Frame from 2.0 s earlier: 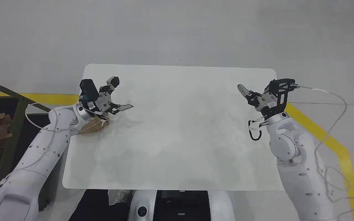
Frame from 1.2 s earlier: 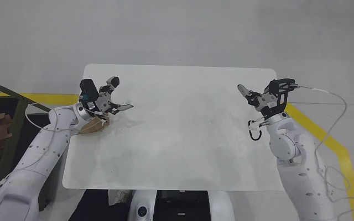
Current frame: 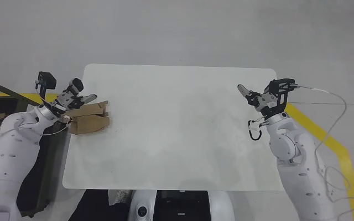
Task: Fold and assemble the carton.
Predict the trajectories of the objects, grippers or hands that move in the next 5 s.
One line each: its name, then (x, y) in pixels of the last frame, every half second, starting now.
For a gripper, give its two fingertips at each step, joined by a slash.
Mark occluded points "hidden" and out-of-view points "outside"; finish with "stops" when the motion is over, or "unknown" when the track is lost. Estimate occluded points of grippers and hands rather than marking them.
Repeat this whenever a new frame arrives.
brown cardboard carton: (86, 117) (86, 117) (86, 117) (86, 117) (86, 117) (86, 117) (86, 117) (86, 117) (86, 115) (85, 111) (82, 100)
robot's left gripper: (80, 81)/(96, 97) (76, 80)/(91, 93) (76, 80)/(91, 93) (76, 80)/(91, 93) (65, 84)/(78, 91) (52, 97)/(59, 95) (49, 109)/(52, 99) (51, 120)/(53, 103) (64, 124)/(67, 106) (70, 116)/(70, 107) (61, 98)/(61, 98)

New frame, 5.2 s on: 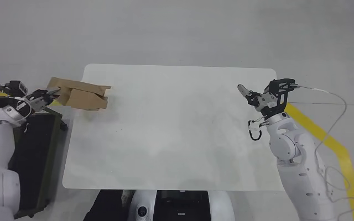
brown cardboard carton: (80, 93) (101, 84) (128, 91) (142, 100) (153, 109) (161, 117) (161, 117) (161, 117) (163, 116) (168, 116) (173, 116)
robot's left gripper: (60, 87)/(60, 87) (81, 67)/(81, 67) (116, 68)/(116, 68) (148, 88)/(148, 88) (159, 92)/(159, 92) (159, 92)/(159, 92) (159, 92)/(159, 92) (159, 92)/(159, 92) (159, 92)/(159, 92) (166, 94)/(166, 94) (172, 91)/(172, 91)
robot's right gripper: (237, 87)/(267, 81) (237, 87)/(267, 81) (237, 87)/(267, 81) (237, 87)/(267, 81) (237, 87)/(267, 81) (237, 87)/(267, 81) (237, 87)/(267, 81) (237, 87)/(267, 81) (237, 87)/(267, 81) (217, 99)/(239, 90) (200, 115)/(209, 105)

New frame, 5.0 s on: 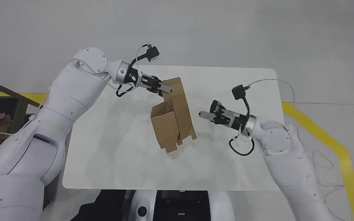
brown cardboard carton: (173, 116) (174, 116) (176, 117) (185, 123) (189, 125) (189, 122) (189, 119) (190, 115) (194, 107) (199, 98) (209, 85)
robot's left gripper: (172, 91)/(172, 91) (174, 91)/(174, 91) (176, 92)/(176, 92) (186, 97)/(186, 97) (191, 99)/(191, 99) (188, 97)/(188, 97) (188, 98)/(188, 98) (174, 88)/(178, 81) (169, 87)/(169, 77) (172, 88)/(171, 78) (177, 87)/(177, 76)
robot's right gripper: (200, 115)/(209, 105) (205, 110)/(207, 104) (204, 111)/(206, 105) (205, 118)/(196, 114) (196, 119)/(190, 117) (192, 119)/(190, 119) (189, 119)/(189, 119) (195, 113)/(195, 113) (204, 97)/(203, 97) (204, 96)/(204, 96) (213, 84)/(213, 84)

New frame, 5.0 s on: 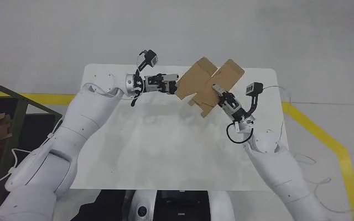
brown cardboard carton: (209, 85) (208, 84) (208, 83) (209, 82) (199, 81) (193, 99) (188, 114) (188, 113) (192, 116) (194, 117) (194, 117)
robot's left gripper: (177, 87)/(177, 76) (183, 82)/(183, 69) (189, 79)/(190, 70) (193, 76)/(193, 76) (183, 73)/(184, 73) (178, 95)/(178, 94) (176, 102)/(176, 102) (177, 103)/(177, 103) (180, 105)/(180, 105) (184, 106)/(184, 106) (184, 106)/(184, 106)
robot's right gripper: (213, 84)/(213, 84) (211, 85)/(211, 85) (212, 84)/(212, 84) (212, 83)/(211, 83) (231, 84)/(222, 89) (229, 105)/(222, 108) (229, 111)/(223, 115) (229, 111)/(223, 115) (229, 115)/(219, 119) (222, 118)/(213, 121) (218, 122)/(209, 123)

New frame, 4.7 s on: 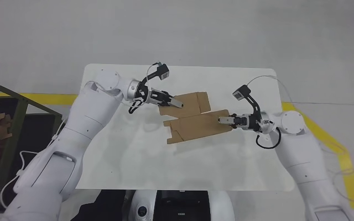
robot's left gripper: (183, 106)/(183, 106) (184, 106)/(184, 106) (184, 106)/(184, 106) (184, 106)/(184, 106) (175, 106)/(176, 98) (176, 106)/(177, 98) (178, 106)/(179, 99) (181, 104)/(185, 97) (180, 104)/(185, 97) (182, 106)/(188, 101) (183, 107)/(188, 103)
robot's right gripper: (220, 120)/(211, 122) (217, 122)/(209, 123) (208, 124)/(207, 124) (208, 124)/(208, 124) (214, 120)/(214, 120) (213, 121)/(213, 121) stops

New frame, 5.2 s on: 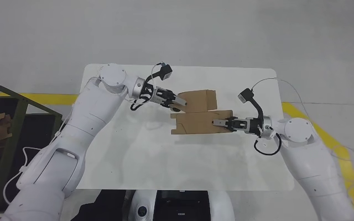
brown cardboard carton: (200, 113) (197, 114) (194, 115) (192, 116) (193, 117) (194, 118) (199, 119) stops
robot's left gripper: (183, 106)/(187, 104) (185, 104)/(185, 104) (185, 104)/(185, 104) (185, 111)/(186, 111) (188, 114)/(188, 114) (188, 114)/(188, 114) (188, 114)/(188, 114) (188, 113)/(188, 113) (187, 113)/(189, 112) (181, 111)/(183, 109) (186, 112)/(188, 111)
robot's right gripper: (212, 122)/(212, 122) (212, 122)/(212, 122) (220, 116)/(220, 118) (230, 118)/(222, 116) (213, 117)/(208, 116) (205, 117)/(200, 118) (202, 114)/(198, 114) (197, 114)/(197, 115) (198, 114)/(198, 114) (196, 114)/(196, 114) (192, 116)/(192, 116)

